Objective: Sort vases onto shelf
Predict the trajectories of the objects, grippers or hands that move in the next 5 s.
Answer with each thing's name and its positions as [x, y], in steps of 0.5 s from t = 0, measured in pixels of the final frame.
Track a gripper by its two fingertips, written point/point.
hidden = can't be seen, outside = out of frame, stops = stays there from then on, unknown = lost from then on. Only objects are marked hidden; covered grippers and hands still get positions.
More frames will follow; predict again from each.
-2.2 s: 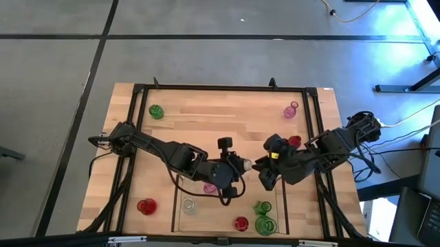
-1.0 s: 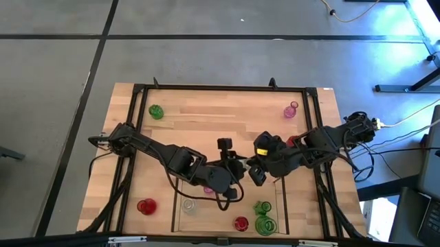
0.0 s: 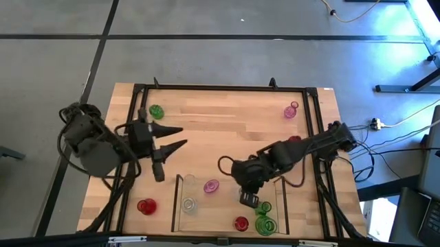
clear glass vase: [241, 191] hidden hidden hidden hidden hidden [237, 189] [234, 193] [230, 196] [227, 199] [223, 203]
robot's left gripper: [184, 129]/[188, 139] [178, 135]/[182, 145] stops
robot's right gripper: [243, 189]/[243, 189] [246, 188]/[246, 188] [239, 192]/[240, 192] [236, 196]/[236, 193] [236, 195]/[237, 192] [241, 175]/[242, 173] [249, 177]/[249, 177] [243, 188]/[243, 188] [238, 192]/[238, 192] [233, 193]/[233, 193] [233, 197]/[233, 197]

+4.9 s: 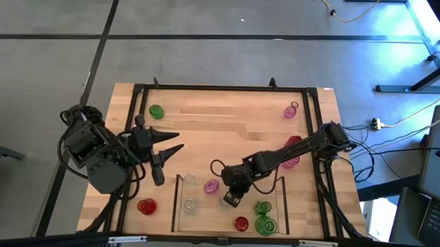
clear glass vase: [224, 202] [220, 207] [219, 208] [215, 211] [212, 213] [208, 217] [205, 221] [204, 222] [204, 222] hidden hidden
robot's left gripper: [180, 135]/[184, 144] [180, 134]/[184, 144] [180, 134]/[184, 144] [180, 134]/[184, 144] [180, 135]/[184, 144] [181, 136]/[184, 146] [181, 136]/[184, 146] [181, 136]/[184, 146] [183, 150]/[186, 160] [192, 220]/[193, 229] [226, 222]/[227, 223]
robot's right gripper: [232, 197]/[232, 197] [232, 199]/[232, 199] [225, 206]/[225, 206] [219, 209]/[219, 209] [220, 207]/[220, 207] [216, 214]/[216, 214] [214, 216]/[214, 216] [208, 216]/[208, 216] [215, 196]/[215, 196] [259, 154]/[259, 154] [276, 149]/[276, 149]

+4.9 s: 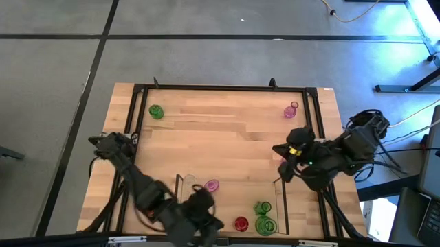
robot's left gripper: [222, 224]/[224, 226] [224, 231]/[224, 231] [198, 239]/[198, 239] [204, 234]/[204, 234] [222, 234]/[222, 234] [222, 226]/[222, 226] [219, 220]/[219, 220] [211, 222]/[211, 222] [214, 222]/[214, 222] [210, 227]/[210, 227] [205, 223]/[205, 223]

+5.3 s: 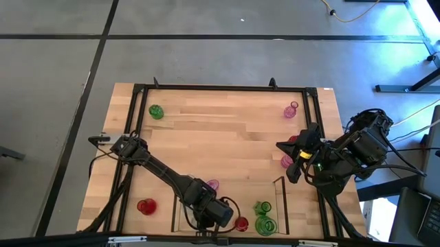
clear glass vase: [197, 223] [192, 224] [192, 224] [190, 224] stops
robot's left gripper: [208, 226]/[208, 226] [205, 224]/[205, 224] [201, 224]/[201, 224] [202, 226]/[202, 226] [199, 225]/[199, 225] [196, 225]/[196, 225] [196, 225]/[196, 225] [219, 215]/[219, 215] [196, 154]/[196, 154] [176, 109]/[176, 109] [157, 102]/[157, 102]
robot's right gripper: [277, 144]/[277, 144] [277, 144]/[277, 144] [277, 144]/[277, 144] [277, 144]/[277, 144] [277, 145]/[277, 145] [272, 151]/[272, 151] [272, 151]/[272, 151] [272, 151]/[272, 151] [282, 150]/[282, 150] [266, 117]/[266, 117] [247, 102]/[247, 102]

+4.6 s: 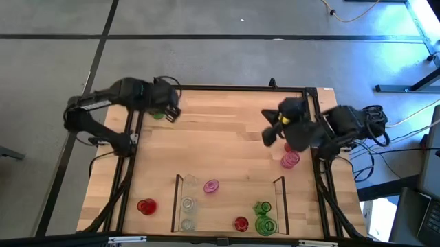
small green glass vase: [156, 112] [156, 112] [156, 112] [156, 112] [156, 112] [155, 113] [167, 123] [203, 138] [228, 158] [233, 183] [232, 195]
robot's left gripper: [167, 103]/[167, 103] [156, 102]/[157, 102] [153, 103]/[157, 106] [155, 107]/[158, 109] [155, 108]/[158, 111] [155, 111]/[155, 112] [163, 119]/[163, 119] [195, 133]/[195, 133] [222, 154]/[222, 154] [227, 177]/[227, 177] [227, 188]/[227, 188]
robot's right gripper: [263, 111]/[263, 111] [244, 102]/[244, 102] [239, 102]/[239, 102] [239, 102]/[239, 102] [239, 102]/[239, 102] [239, 104]/[239, 104] [241, 102]/[241, 102] [266, 84]/[266, 84] [309, 80]/[309, 80] [302, 88]/[302, 88] [295, 96]/[295, 96]

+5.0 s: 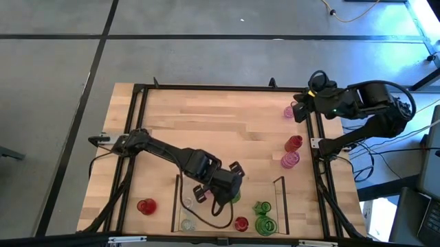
robot's left gripper: [227, 188]/[227, 188] [226, 194]/[226, 194] [229, 194]/[228, 195] [228, 195]/[228, 196] [229, 193]/[229, 193] [231, 191]/[228, 194] [230, 182]/[227, 186] [214, 135]/[213, 141] [157, 105]/[156, 109] [153, 119]/[151, 121] [157, 124]/[156, 126]
robot's right gripper: [295, 96]/[295, 96] [290, 96]/[290, 96] [290, 97]/[290, 97] [289, 98]/[289, 98] [289, 99]/[289, 99] [287, 100]/[287, 100] [284, 115]/[284, 115] [253, 166]/[253, 166] [232, 179]/[234, 175] [237, 184]/[239, 182] [236, 191]/[238, 188]

